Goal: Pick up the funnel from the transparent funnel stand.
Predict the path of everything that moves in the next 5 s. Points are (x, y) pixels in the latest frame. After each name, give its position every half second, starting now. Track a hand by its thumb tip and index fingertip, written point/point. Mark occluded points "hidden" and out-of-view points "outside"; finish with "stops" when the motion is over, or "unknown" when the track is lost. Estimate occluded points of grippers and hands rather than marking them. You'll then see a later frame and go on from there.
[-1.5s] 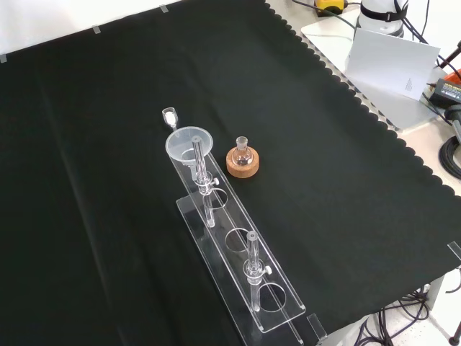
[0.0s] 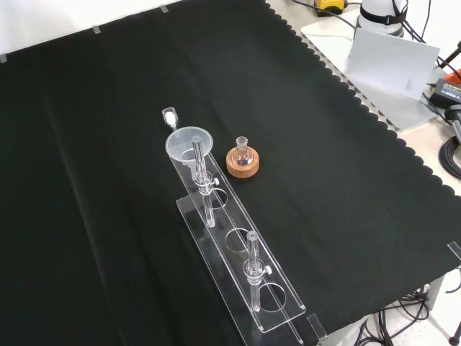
five-fingered robot hand: outside outside (209, 46)/(147, 37) (215, 80)/(147, 75) (220, 106)/(150, 106) (226, 129)/(153, 135) (229, 142)/(155, 150) (231, 151)/(158, 162) (232, 157)/(158, 169) (222, 158)/(160, 171) (219, 151)/(164, 161)

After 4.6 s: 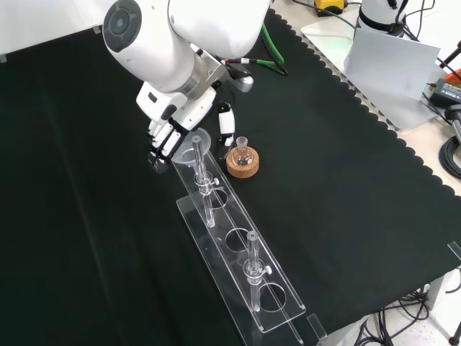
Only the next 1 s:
translucent plastic funnel: (189, 151) (193, 141) (197, 131)
five-fingered robot hand: (220, 158)/(161, 172) (219, 149)/(165, 159) (217, 141)/(170, 146)

